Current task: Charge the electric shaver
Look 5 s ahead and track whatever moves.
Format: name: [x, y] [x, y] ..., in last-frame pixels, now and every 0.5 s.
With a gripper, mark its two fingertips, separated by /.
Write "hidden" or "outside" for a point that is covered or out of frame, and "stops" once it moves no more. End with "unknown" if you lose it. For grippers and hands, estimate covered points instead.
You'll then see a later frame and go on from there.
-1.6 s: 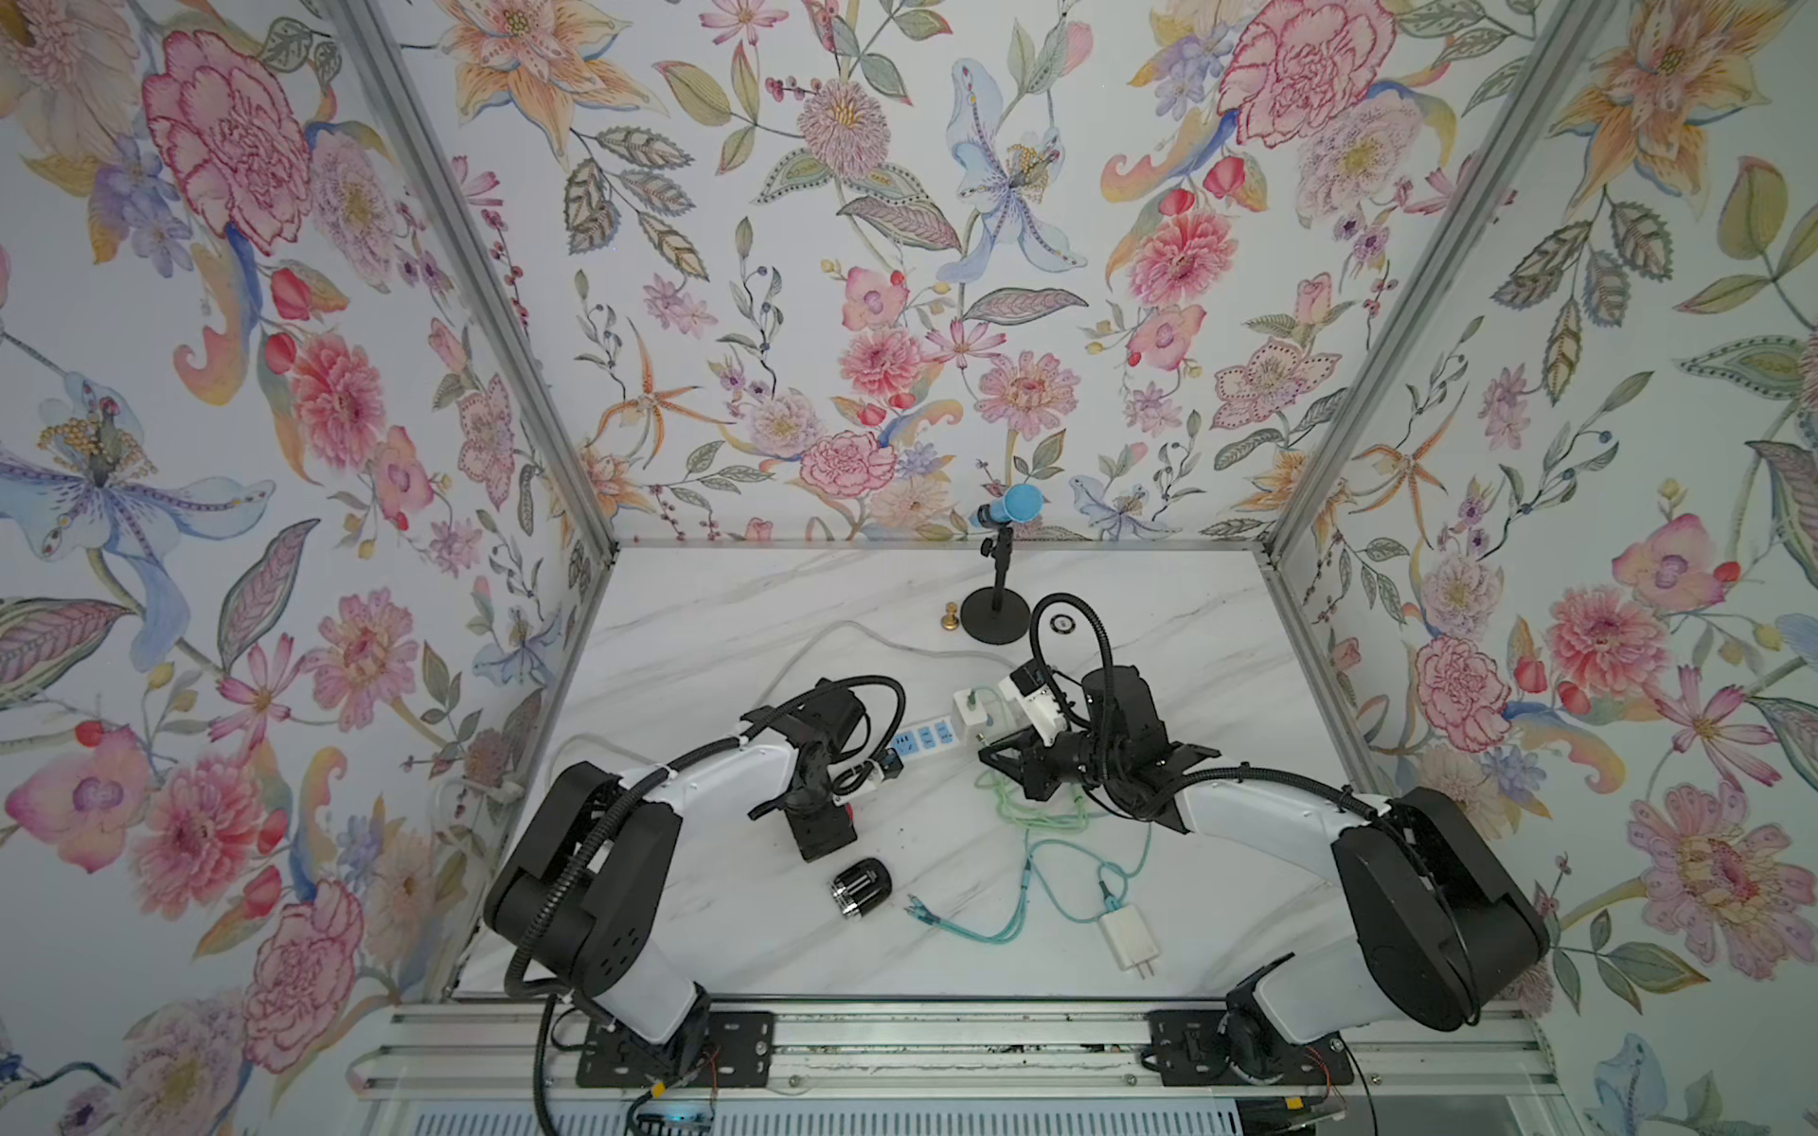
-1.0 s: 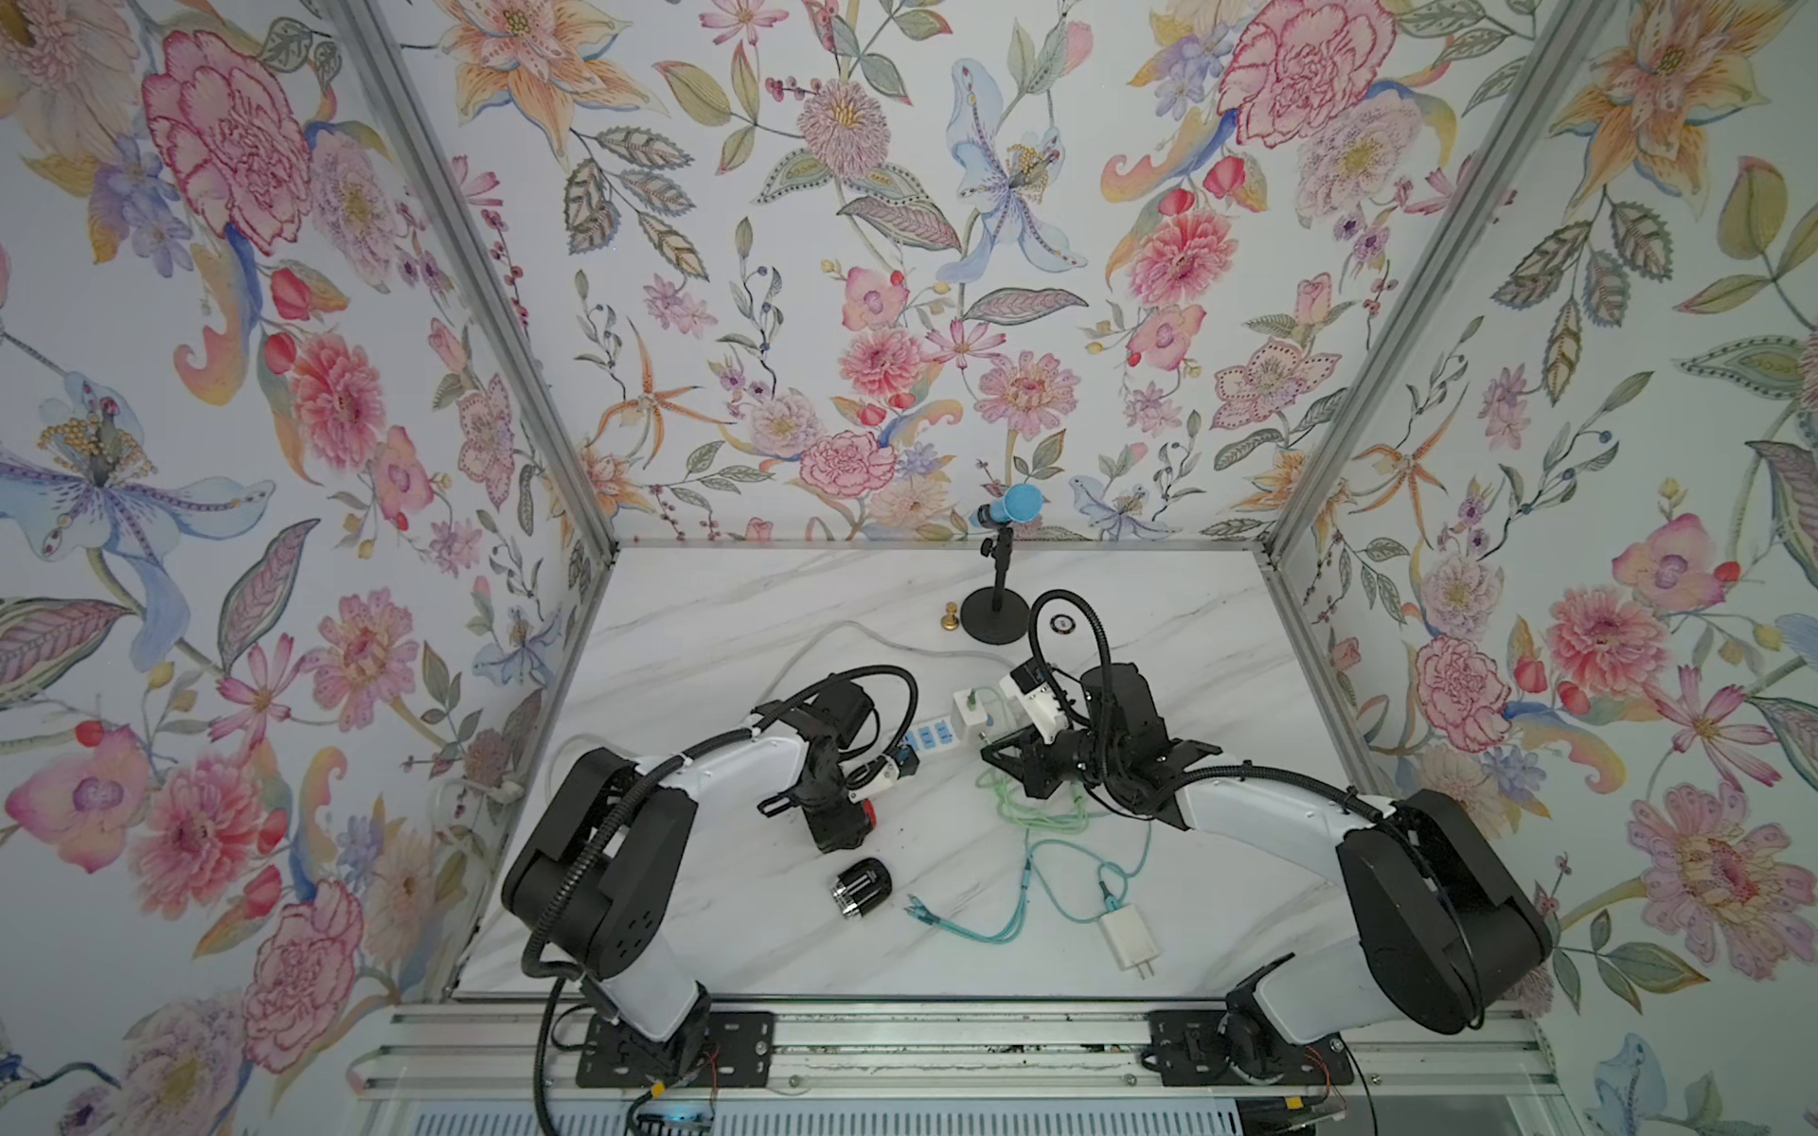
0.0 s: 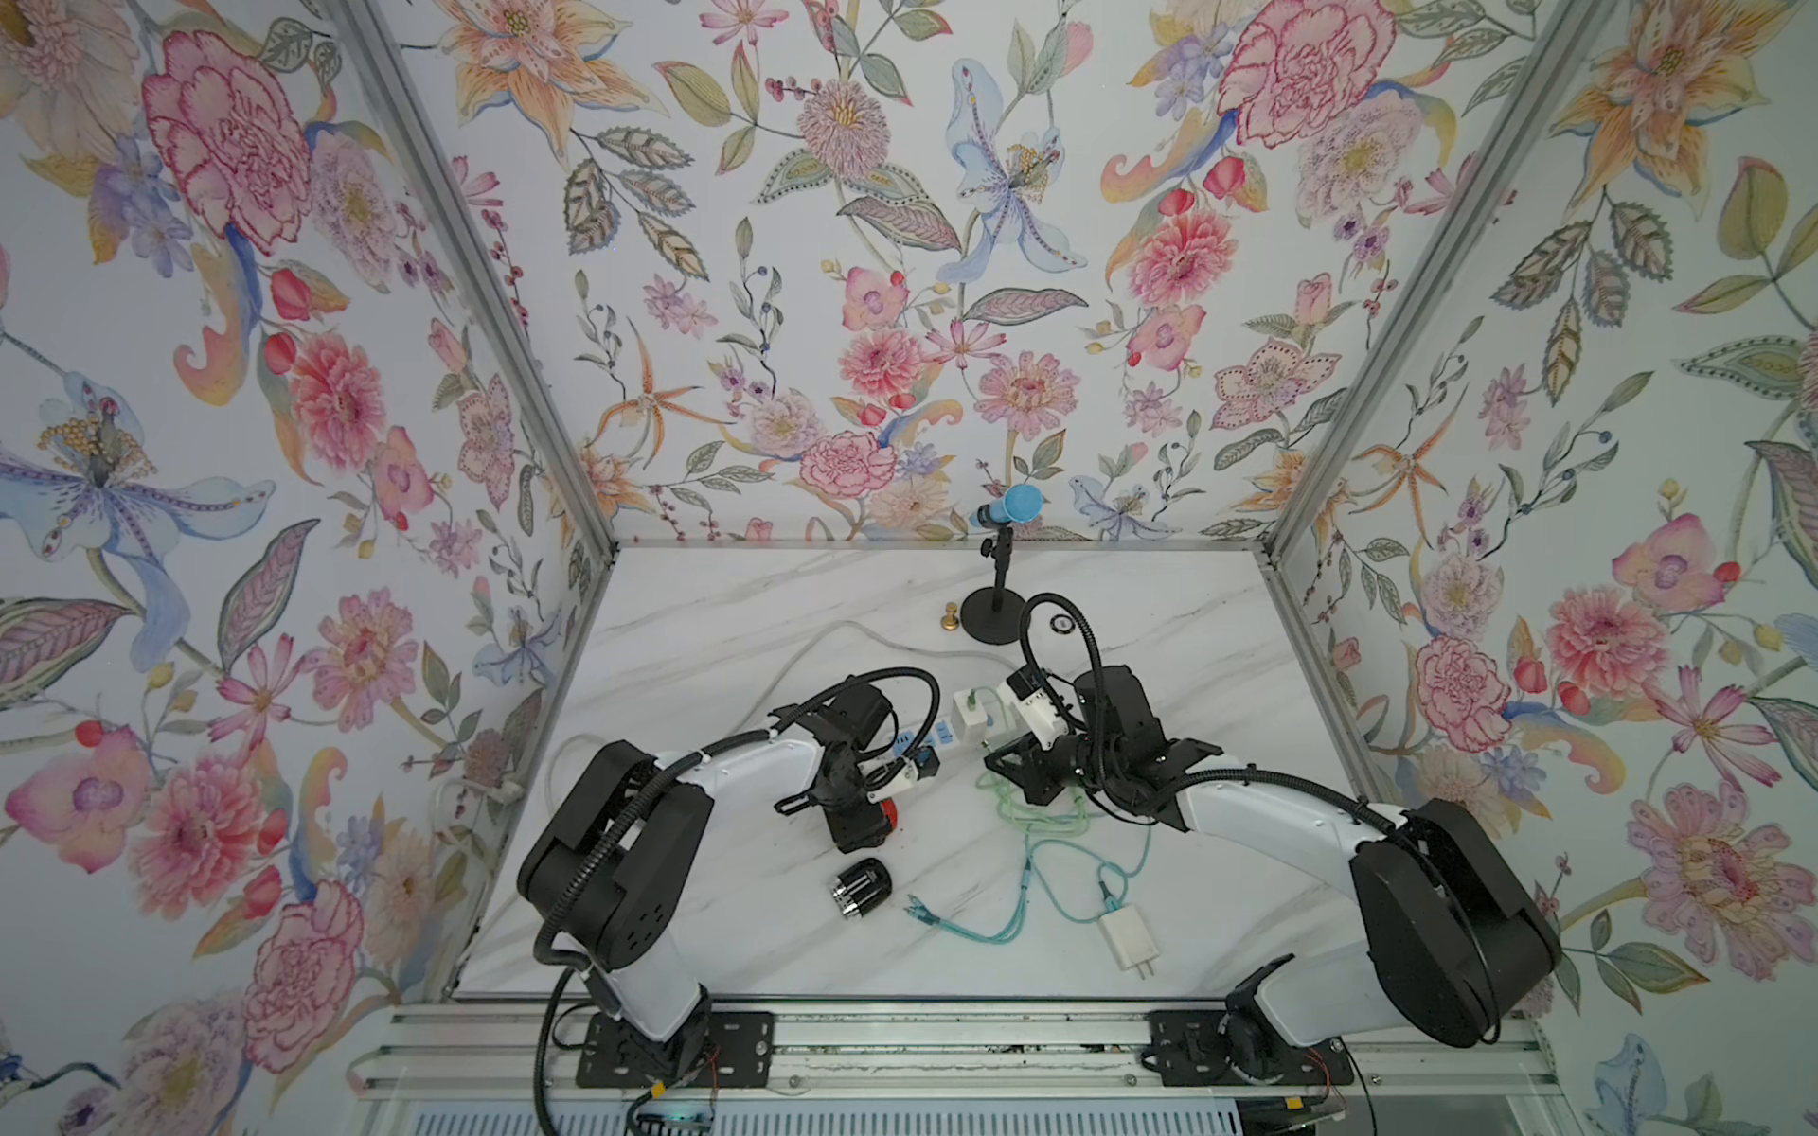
red electric shaver: [878, 815] [878, 812] [878, 809] [878, 807] [878, 775] [870, 751] [887, 759] [890, 764] stops
light green charging cable: [1037, 801] [1037, 801] [1037, 801] [1037, 801] [1026, 781] [1009, 782] [1000, 799] stops
left gripper: [855, 846]/[886, 829] [856, 845]/[888, 826] [858, 843]/[889, 824] [858, 841]/[889, 821] [883, 798]/[872, 767] [878, 771]/[868, 737] [892, 776]/[884, 742] stops
right gripper: [983, 758]/[991, 770] [984, 760]/[993, 770] [986, 761]/[994, 770] [986, 758]/[994, 770] [980, 736]/[991, 744] [949, 757]/[961, 769] [940, 772]/[952, 790] stops

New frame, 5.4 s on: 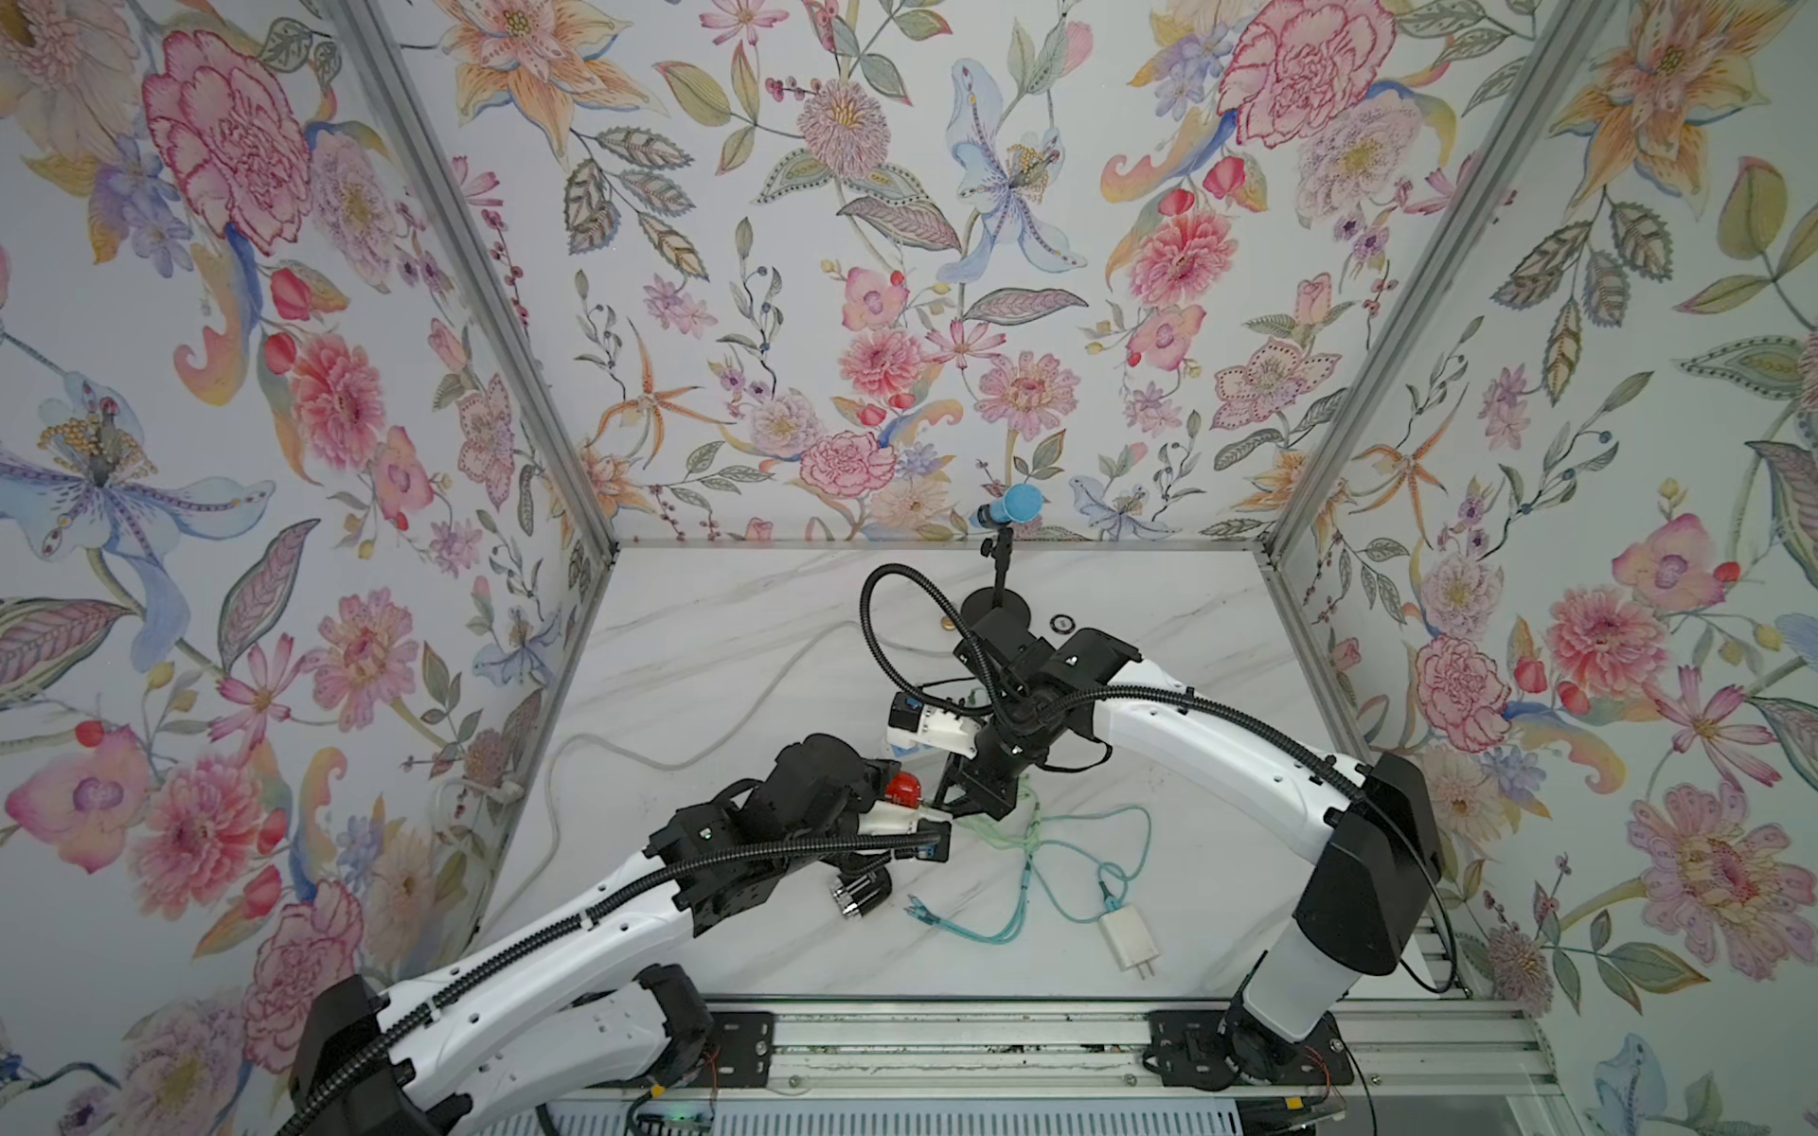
light green charging cable: [1003, 812] [1003, 812] [1003, 812] [1006, 812] [1005, 809] [1004, 804] [1003, 799] [1004, 800] [1017, 791] [1069, 765] [1120, 750]
left gripper: [898, 807]/[895, 767] [898, 812]/[892, 772] [898, 812]/[895, 772] [900, 813]/[897, 770] [900, 819]/[894, 770] [896, 823]/[891, 774] [893, 828]/[887, 777] [902, 833]/[898, 781] [935, 808]/[927, 763] [1038, 741]/[1028, 707] [1112, 712]/[1112, 686]
right gripper: [935, 798]/[952, 812] [929, 807]/[946, 821] [929, 804]/[946, 815] [932, 803]/[946, 812] [931, 801]/[945, 810] [926, 804]/[942, 812] [921, 806]/[938, 815] [935, 798]/[954, 809] [1000, 755]/[1021, 771] [1108, 687]/[1128, 724] [1190, 651]/[1203, 710]

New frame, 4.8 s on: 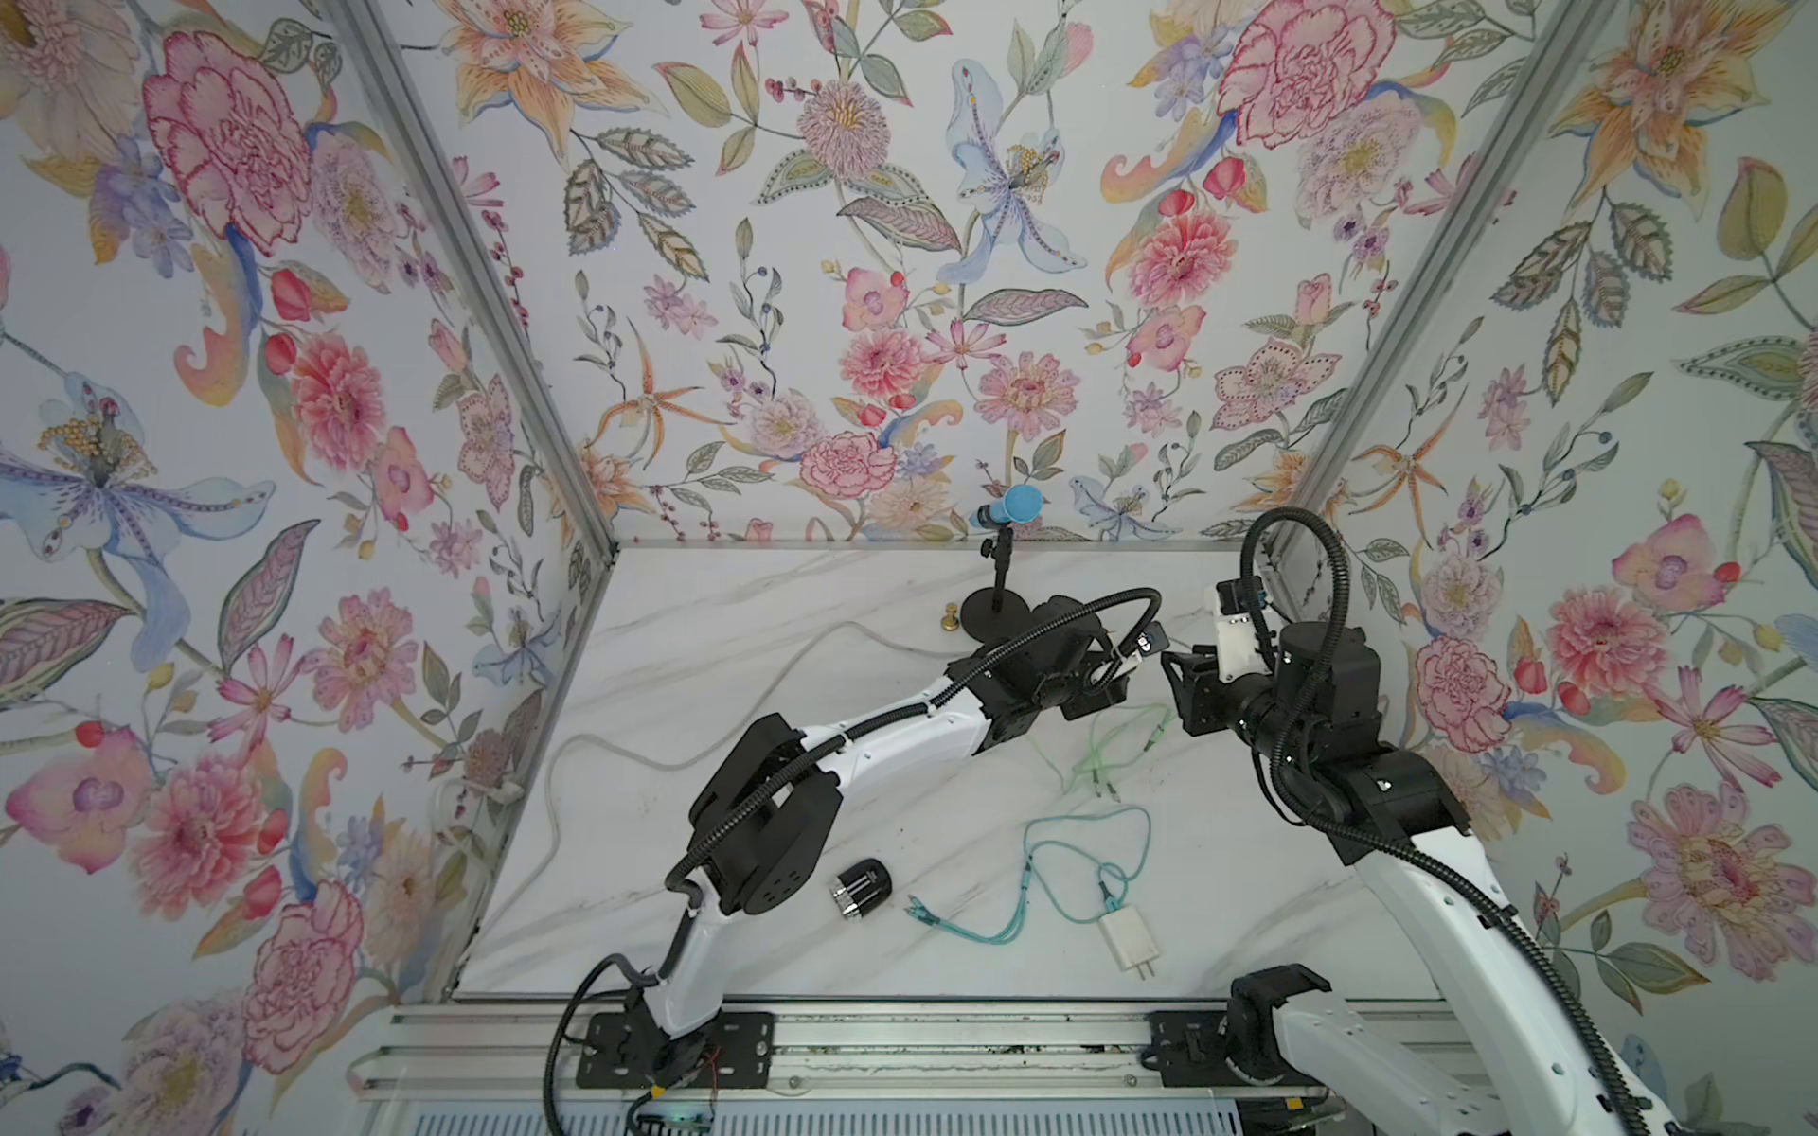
white charger plug: [1128, 937] [1128, 937] [1128, 937] [1128, 937] [1128, 937] [1128, 937] [1128, 937] [1128, 937] [1120, 929] [1080, 887] [1026, 850]
light green charging cable: [1111, 750] [1133, 750] [1143, 761] [1143, 769] stops
left gripper: [1116, 701]/[1108, 673] [1105, 727]/[1119, 704] [1082, 738]/[1108, 723] [1070, 749]/[1104, 737] [1043, 731]/[1079, 707] [1002, 694]/[1035, 650] [959, 669]/[990, 606] [912, 683]/[939, 609] [878, 681]/[897, 608] [877, 692]/[894, 624] [866, 714]/[883, 647]
right gripper: [1162, 656]/[1179, 710] [1233, 645]/[1239, 710] [1232, 638]/[1238, 707] [1221, 645]/[1229, 709] [1186, 721]/[1204, 768] [1136, 838]/[1169, 861] [1097, 934]/[1144, 937] [1100, 947]/[1150, 947] [1098, 943]/[1143, 943] [1060, 901]/[1103, 901] [1007, 861]/[1048, 861]

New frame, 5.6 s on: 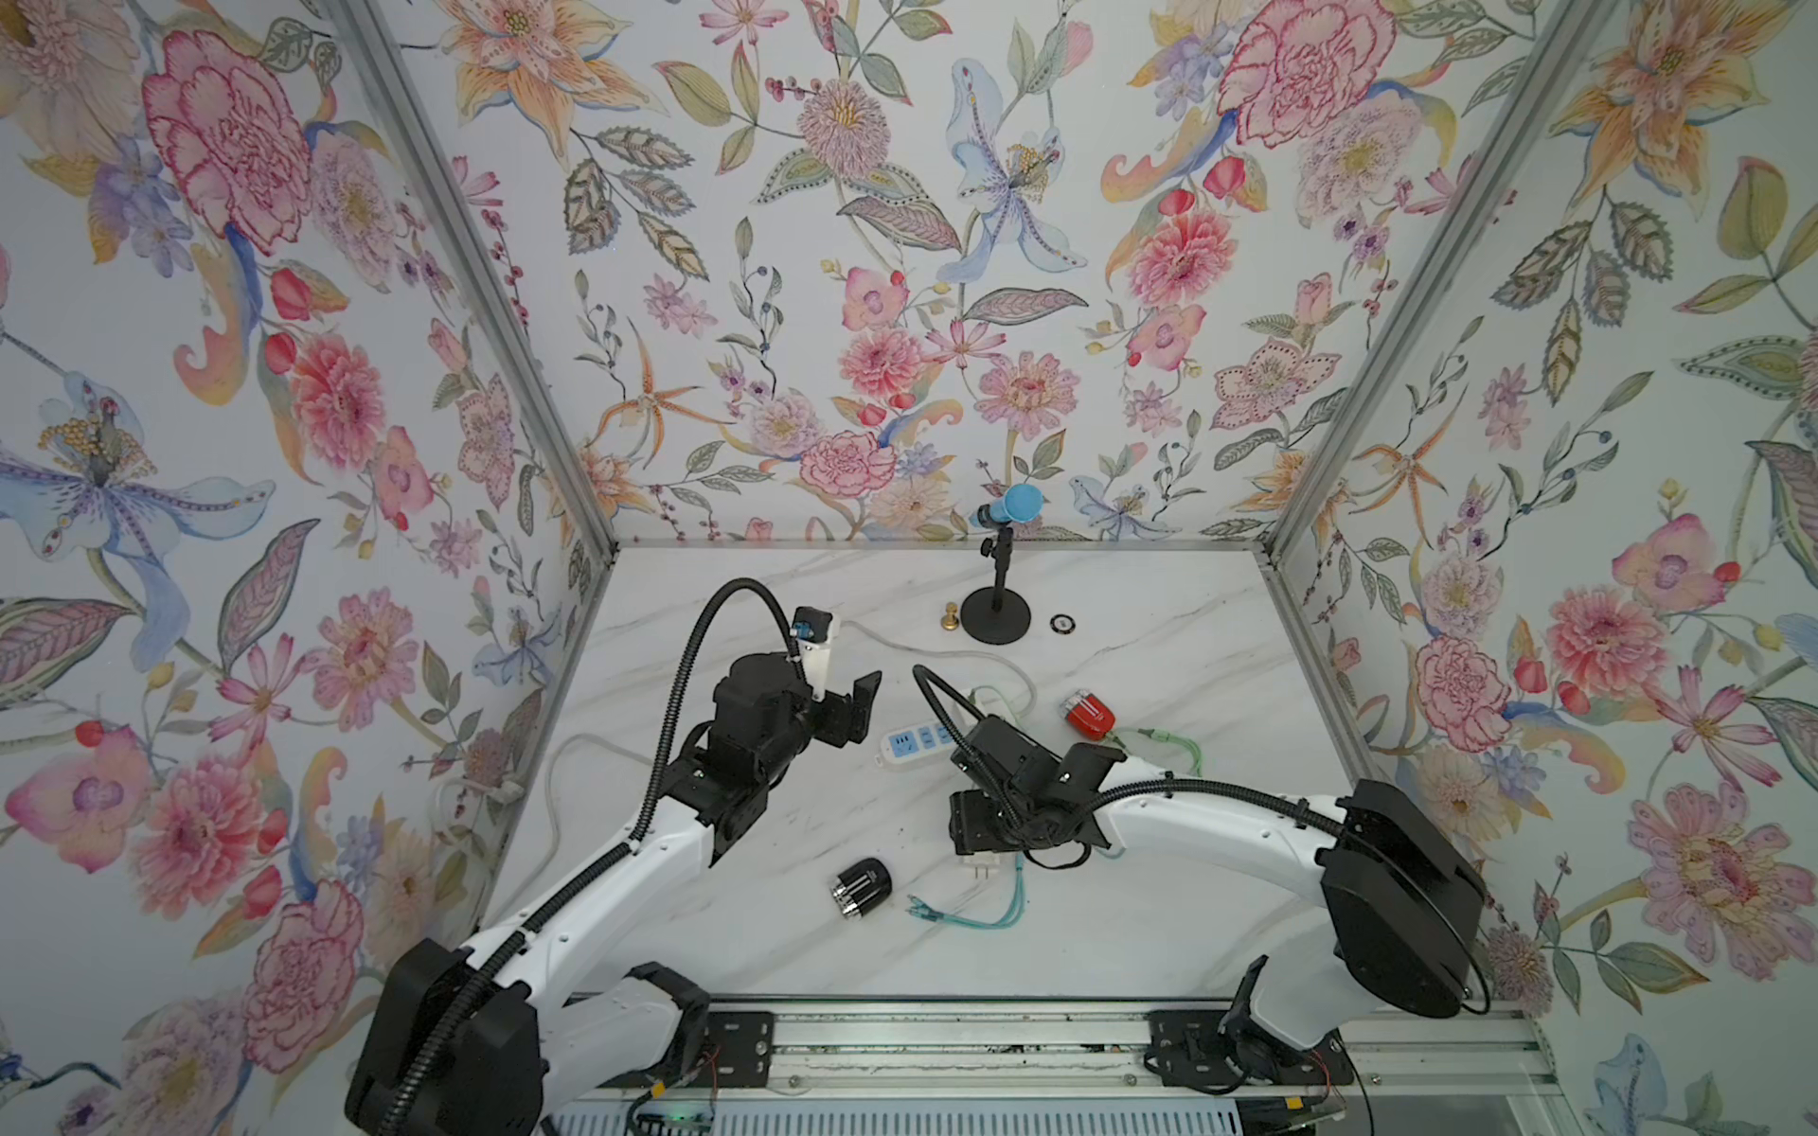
white charger plug: [983, 841] [983, 841] [983, 841] [985, 835] [997, 807] [991, 789] [985, 771] [974, 759] stops
left gripper: [861, 738]/[878, 673] [864, 749]/[885, 682] [865, 754]/[886, 689] [866, 759]/[888, 695] [872, 784]/[903, 721] [893, 808]/[935, 750] [915, 831]/[967, 778] [927, 831]/[981, 784] [936, 808]/[976, 772] [944, 790]/[969, 767] [951, 789]/[964, 775]
right gripper: [957, 846]/[1003, 846] [977, 802]/[998, 817] [969, 805]/[991, 814] [971, 801]/[993, 807] [986, 778]/[1006, 784] [982, 749]/[1001, 768] [979, 719]/[996, 753] [969, 706]/[987, 750] [963, 711]/[984, 758] [984, 725]/[1013, 770] [986, 760]/[1019, 791]

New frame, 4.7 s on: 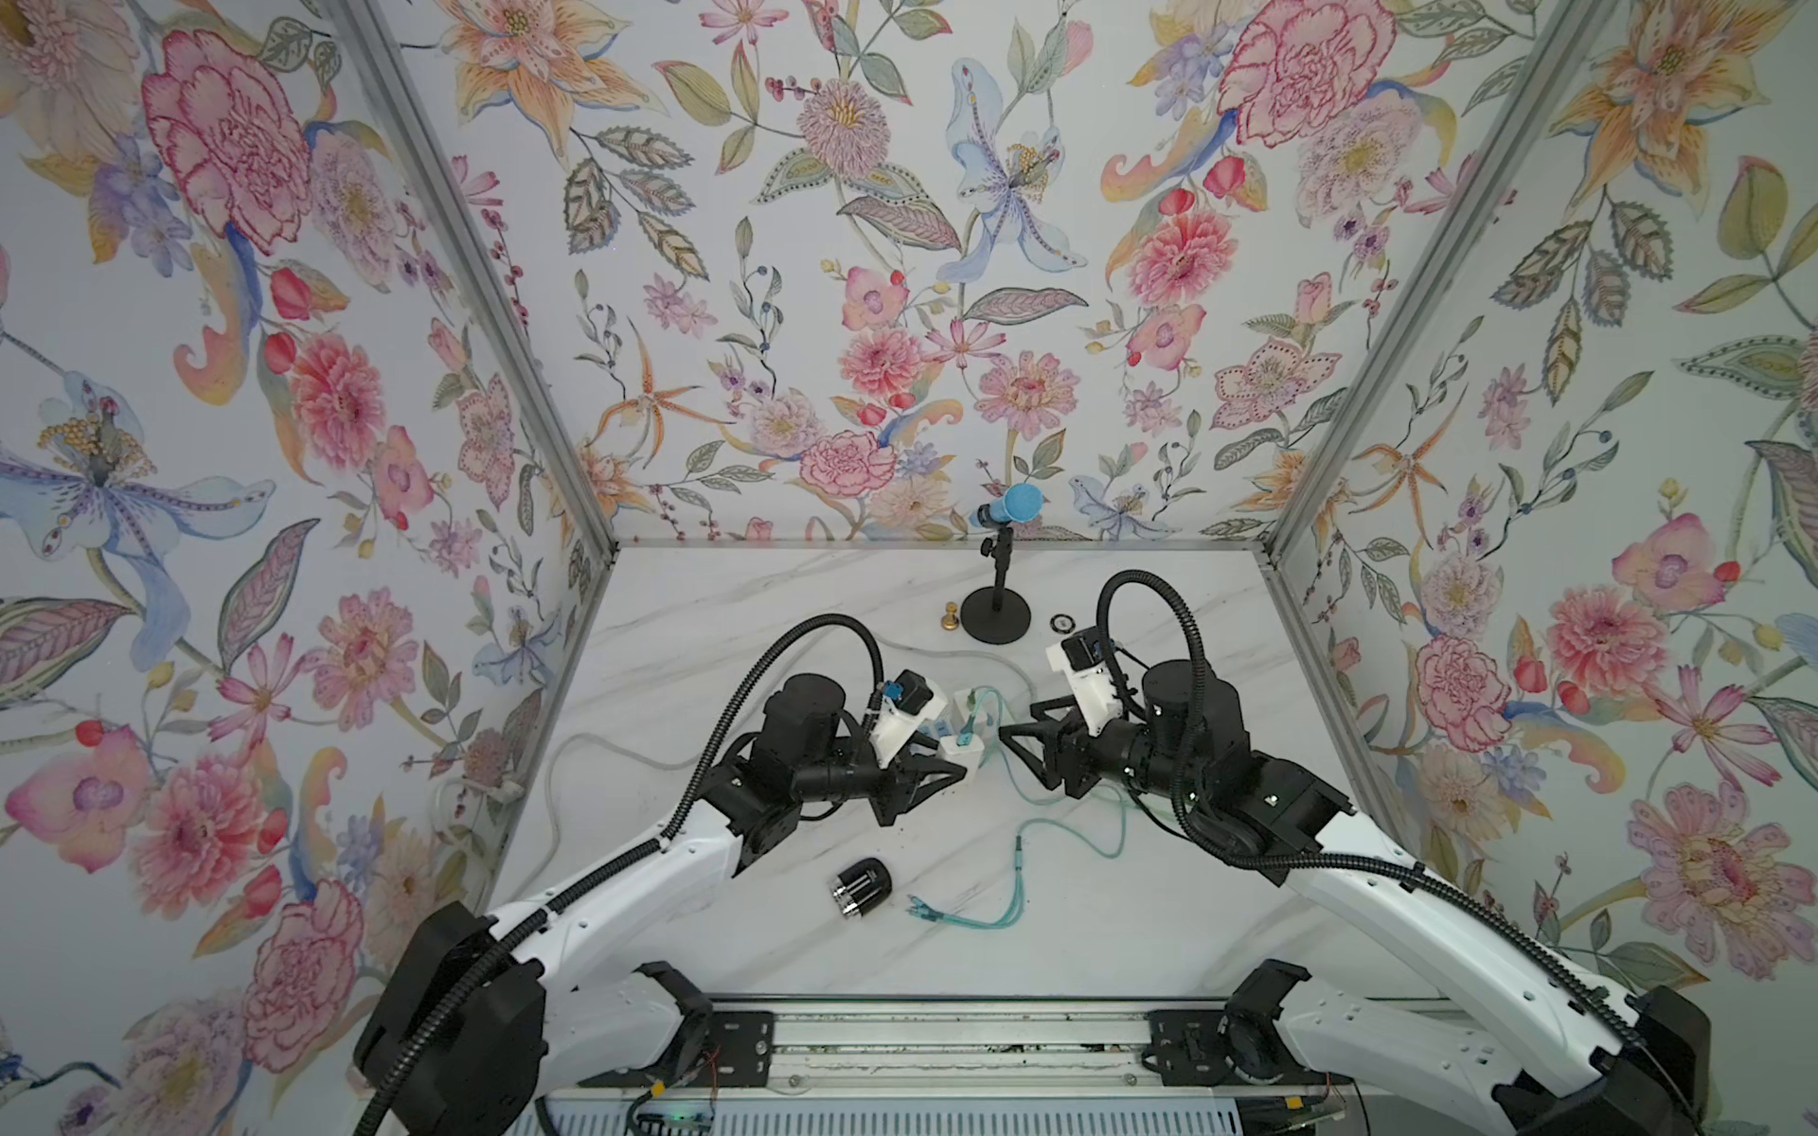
left gripper: [946, 784]/[966, 767] [954, 792]/[963, 781] [956, 799]/[960, 787] [957, 807]/[957, 792] [957, 807]/[954, 792] [960, 804]/[937, 767] [893, 782]/[902, 730] [827, 761]/[866, 693] [805, 747]/[831, 672] stops
right gripper: [1000, 733]/[1034, 775] [977, 778]/[1008, 801] [967, 782]/[990, 799] [957, 787]/[972, 798] [954, 784]/[969, 795] [949, 781]/[966, 792] [937, 757]/[960, 778] [926, 733]/[954, 764] [921, 737]/[943, 769] [914, 745]/[933, 779] [910, 745]/[932, 781]

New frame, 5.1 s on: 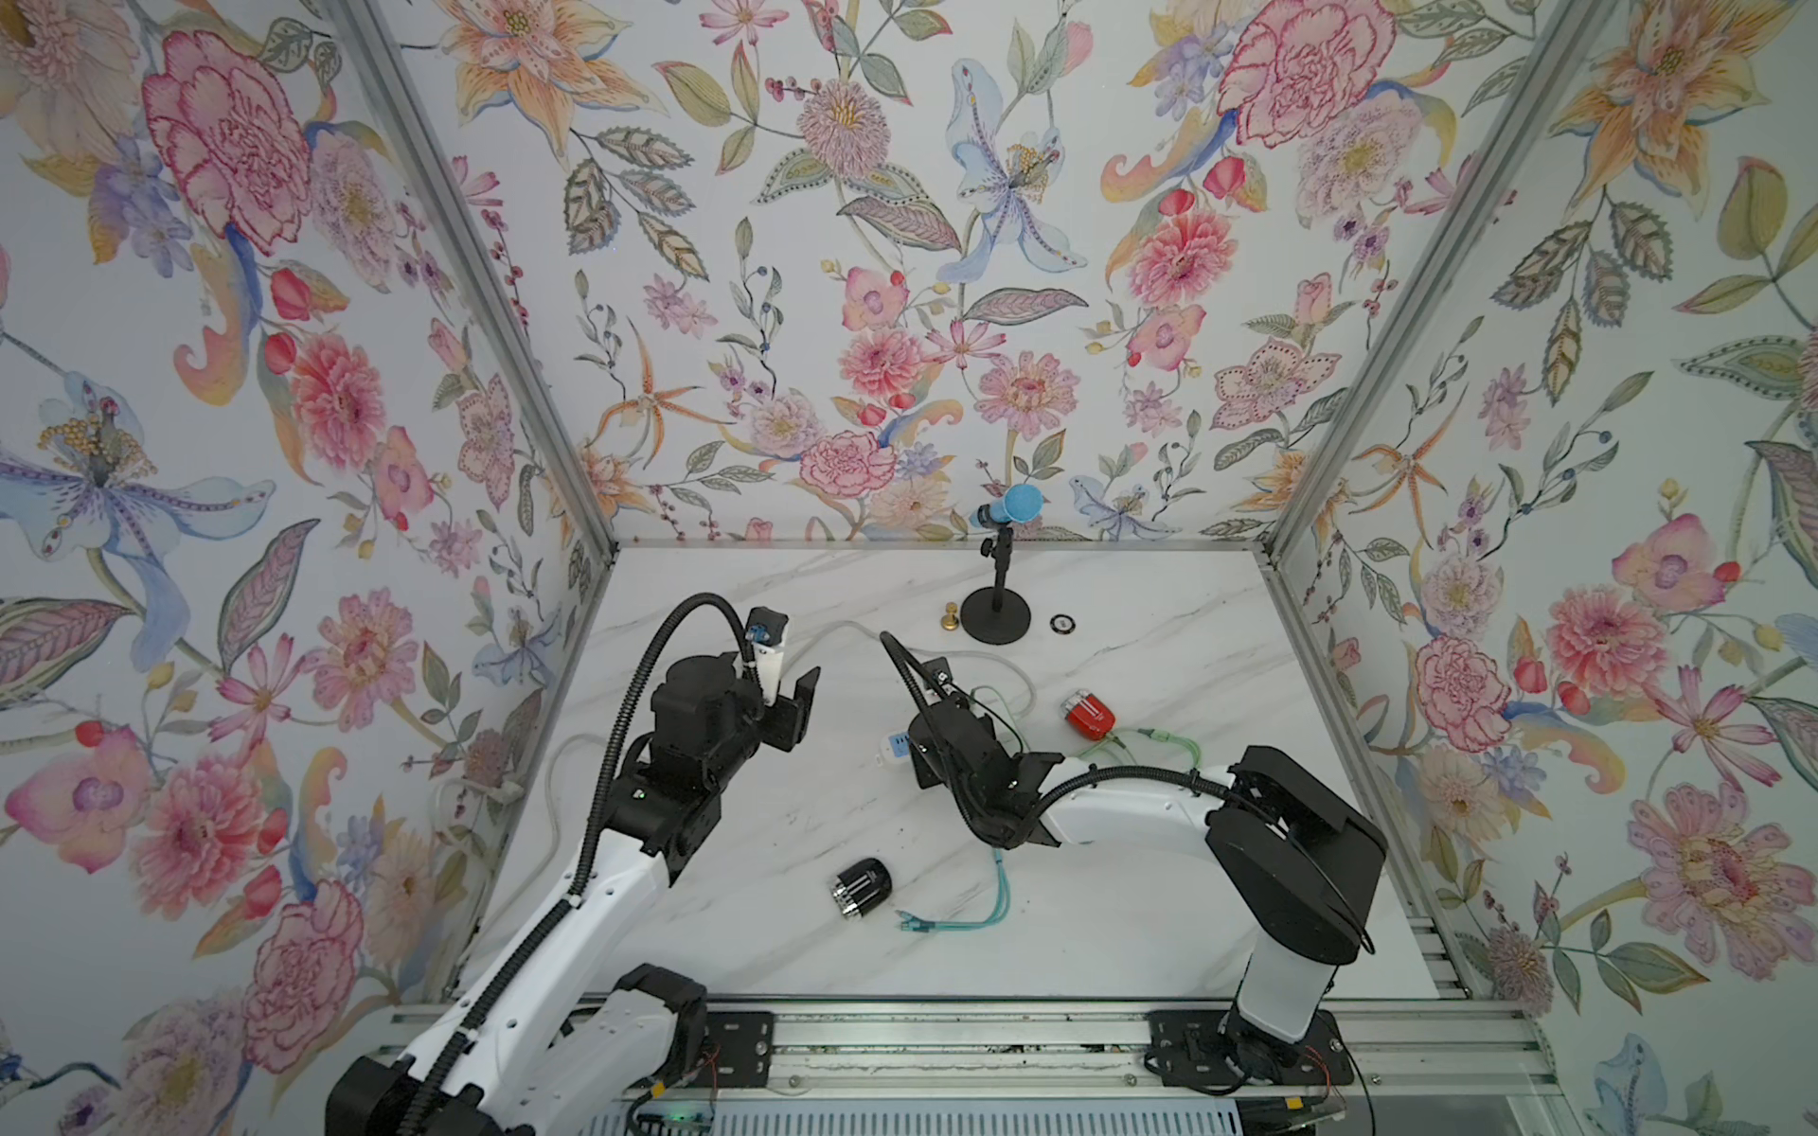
left gripper: [798, 741]/[818, 667] [798, 741]/[818, 667] [798, 741]/[821, 667] [798, 741]/[821, 667] [798, 740]/[818, 666] [798, 738]/[819, 666] [798, 738]/[821, 667] [799, 739]/[822, 667] [801, 741]/[824, 667] [812, 750]/[838, 682] [818, 767]/[846, 701]
right gripper: [909, 744]/[932, 781] [906, 747]/[926, 784] [895, 744]/[918, 781] [892, 744]/[913, 779] [891, 756]/[914, 789] [904, 816]/[928, 841] [931, 920]/[958, 936] [926, 915]/[957, 937] [935, 863]/[963, 892] [940, 843]/[969, 863] [940, 858]/[966, 875]

